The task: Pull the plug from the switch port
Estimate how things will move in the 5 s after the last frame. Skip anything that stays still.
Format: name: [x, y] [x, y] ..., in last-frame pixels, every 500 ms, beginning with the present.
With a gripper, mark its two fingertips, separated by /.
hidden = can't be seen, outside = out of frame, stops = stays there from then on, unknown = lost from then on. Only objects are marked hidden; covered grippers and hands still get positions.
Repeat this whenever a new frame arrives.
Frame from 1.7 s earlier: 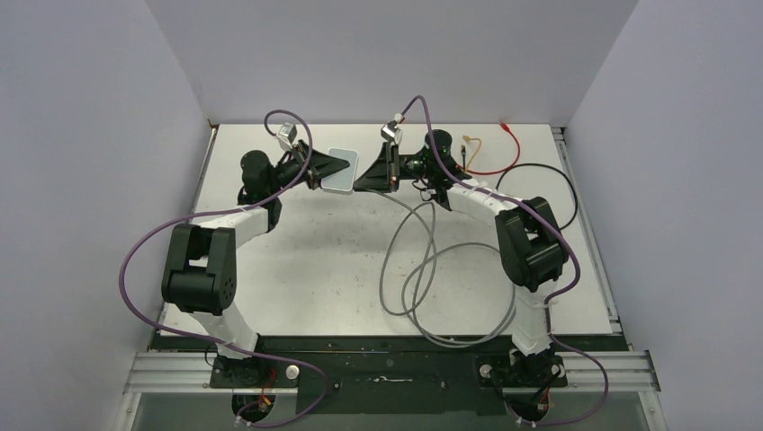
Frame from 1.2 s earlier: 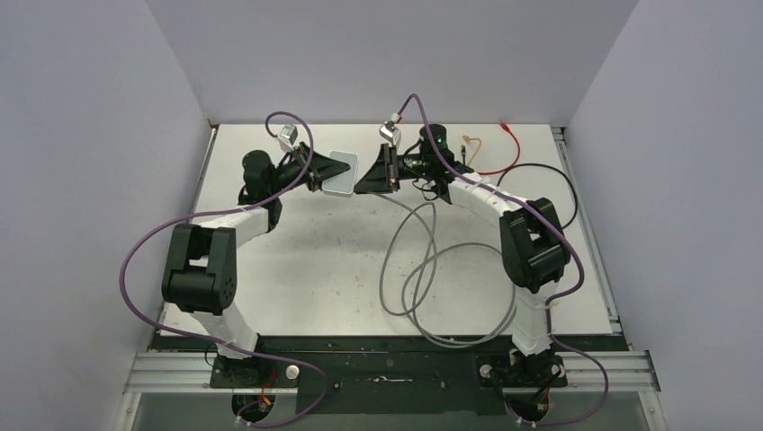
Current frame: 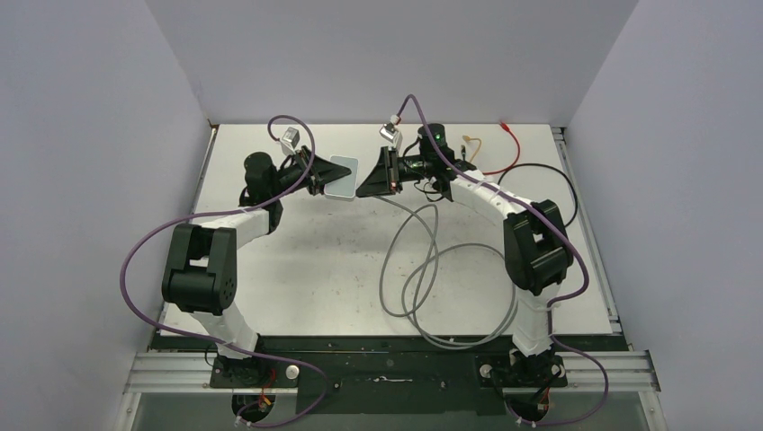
small grey network switch: [341, 177] [336, 176] [326, 169] [333, 197] [341, 239] [339, 250] stops
long grey ethernet cable: [436, 276] [439, 279] [440, 282] [440, 280] [440, 280] [440, 279] [440, 277] [440, 275] [442, 256] [444, 229] [454, 211]
robot's left gripper: [349, 173]/[349, 169] [345, 174]/[346, 170] [333, 165]/[333, 161] [342, 194]/[343, 190] [346, 239]/[349, 235] [339, 247]/[356, 230] [330, 248]/[350, 232] [294, 224]/[324, 213] [275, 201]/[305, 187] [286, 203]/[313, 188] [293, 207]/[318, 191]
robot's right gripper: [358, 193]/[359, 194] [362, 196]/[364, 197] [374, 199]/[376, 200] [373, 192]/[374, 193] [374, 191]/[375, 192] [377, 189]/[378, 190] [379, 188]/[380, 188] [380, 181]/[382, 182] [380, 158]/[382, 159] [396, 99]/[398, 99] [424, 69]/[427, 69]

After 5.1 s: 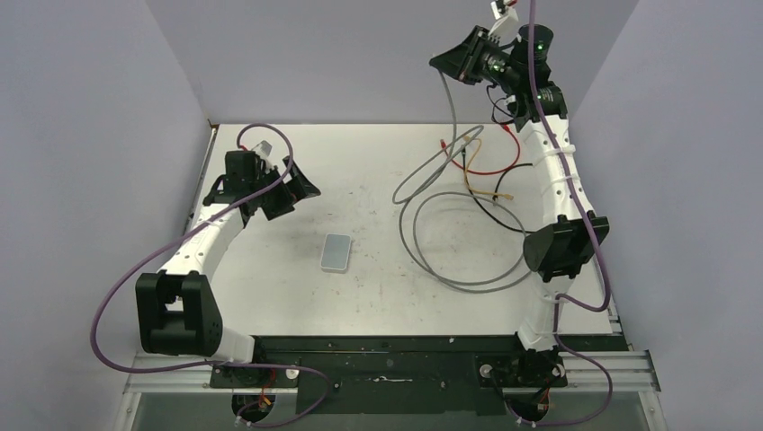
long grey ethernet cable: [455, 208] [468, 197] [481, 178] [480, 175] [465, 180] [463, 184] [458, 189] stops
short yellow cable: [479, 173] [479, 173] [479, 173] [479, 173] [480, 172] [486, 168] [496, 166] [499, 166] stops
robot's left gripper: [294, 207]/[319, 192] [299, 208]/[323, 192] [302, 206]/[324, 190] [304, 207]/[326, 191] [306, 207]/[327, 191] [308, 208]/[329, 191] [309, 209]/[330, 192] [309, 209]/[330, 192] [309, 209]/[330, 192] [310, 208]/[331, 190] [311, 203]/[330, 185]
robot's right gripper: [432, 61]/[434, 62] [483, 41]/[486, 42] outside/[530, 0] outside [491, 65]/[494, 66] [484, 97]/[486, 98] [476, 123]/[479, 125] [470, 148]/[472, 150] [472, 133]/[475, 136] [469, 125]/[485, 141] [477, 107]/[495, 123]

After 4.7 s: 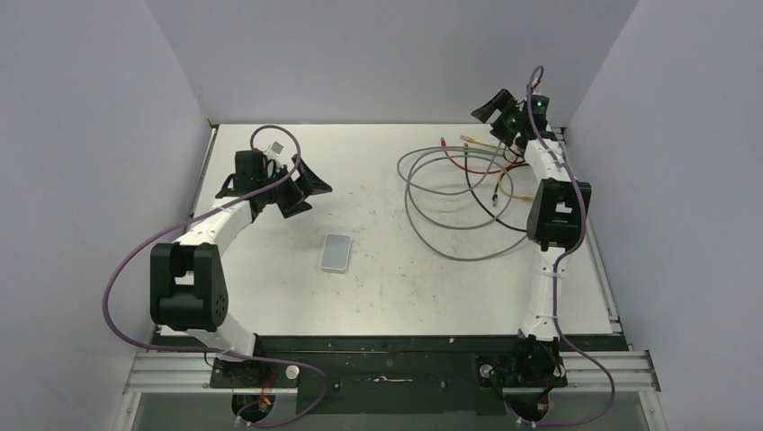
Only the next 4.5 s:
robot's left gripper: [311, 205]/[331, 188] [309, 201]/[327, 184] [288, 189]/[307, 172] [255, 168]/[276, 147] [240, 153]/[261, 131] [234, 211]/[265, 199] [234, 243]/[266, 230] [244, 230]/[277, 223] [249, 221]/[282, 217] [251, 219]/[285, 216]
robot's right gripper: [472, 114]/[490, 131] [477, 111]/[496, 127] [506, 98]/[531, 114] [510, 121]/[538, 137] [503, 168]/[534, 183] [519, 210]/[551, 227] [517, 236]/[549, 251] [509, 223]/[541, 234] [499, 217]/[532, 224] [499, 218]/[531, 224]

